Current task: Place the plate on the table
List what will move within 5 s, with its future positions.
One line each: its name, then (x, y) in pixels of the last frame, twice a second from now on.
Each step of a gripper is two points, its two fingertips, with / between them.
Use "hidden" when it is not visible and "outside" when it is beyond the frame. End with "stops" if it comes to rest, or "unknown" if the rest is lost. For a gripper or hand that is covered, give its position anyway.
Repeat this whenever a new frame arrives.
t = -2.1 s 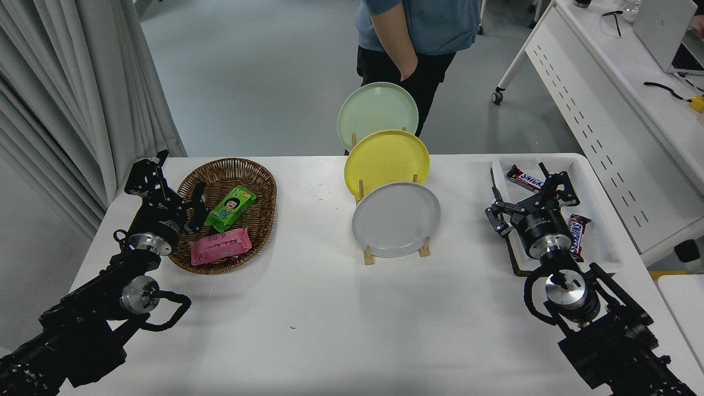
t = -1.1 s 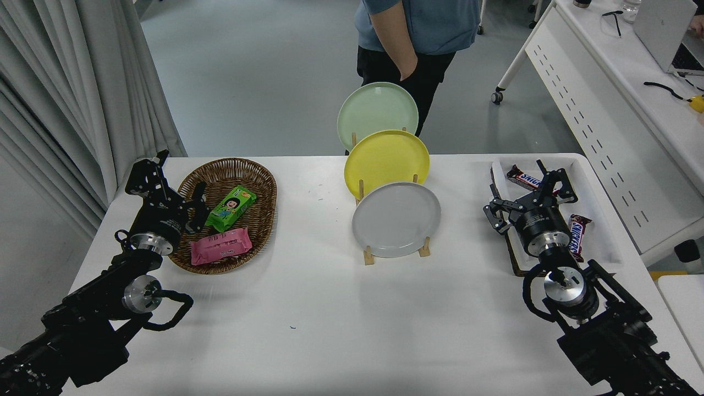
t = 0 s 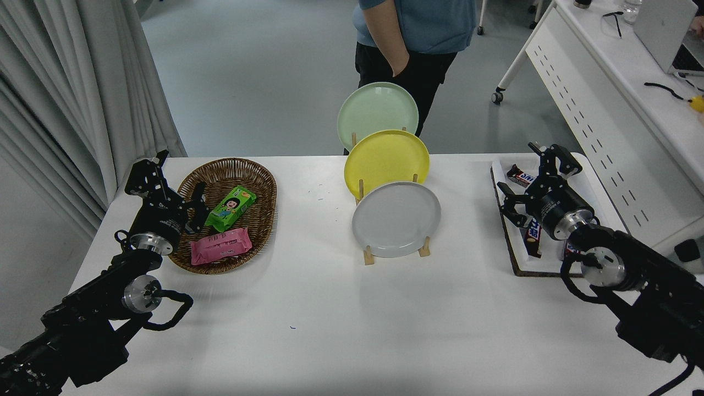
robot's right gripper: (536, 144)/(507, 180) (526, 139)/(513, 180) (520, 125)/(510, 171) (484, 153)/(473, 200) (452, 132)/(440, 180) (430, 144)/(420, 191) (417, 157)/(409, 203) (421, 152)/(413, 197) (424, 150)/(415, 194) (415, 146)/(407, 189) (411, 152)/(406, 186)

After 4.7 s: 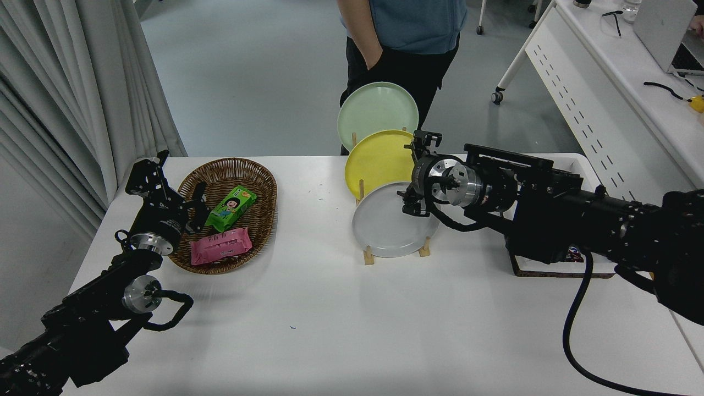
grey plate: (396, 220) (396, 220) (396, 220) (396, 220) (396, 220) (396, 220) (396, 219) (395, 218) (402, 205) (406, 172) (367, 123)
robot's right gripper: (413, 147)/(406, 184) (408, 158)/(404, 192) (404, 169)/(401, 189) (403, 176)/(401, 196) (400, 177)/(399, 188) (400, 172)/(399, 184) (402, 172)/(401, 178) (402, 175)/(402, 175) (411, 163)/(411, 163) (415, 114)/(415, 114) (387, 66)/(387, 66)

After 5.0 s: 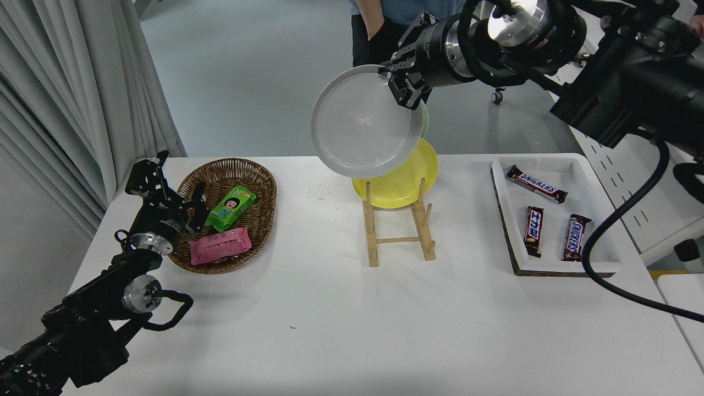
grey plate: (366, 122) (328, 131) (292, 197) (305, 255) (322, 309) (343, 311) (359, 311) (361, 314) stops
robot's right gripper: (386, 65)/(386, 65) (353, 81)/(353, 81) (324, 152)/(324, 152) (325, 207)/(325, 207) (351, 262)/(351, 262) (371, 269)/(371, 269) (389, 273)/(389, 273) (392, 278)/(392, 278) stops

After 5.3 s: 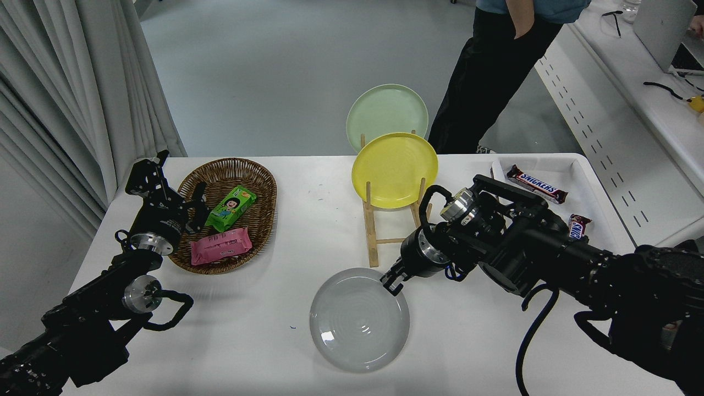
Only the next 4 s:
robot's right gripper: (391, 284)/(391, 284) (402, 274)/(383, 297) (402, 258)/(380, 290) (368, 216)/(353, 256) (326, 148)/(326, 198) (367, 56)/(357, 110) (456, 37)/(422, 81) (526, 89)/(485, 119) (548, 146)/(507, 169)

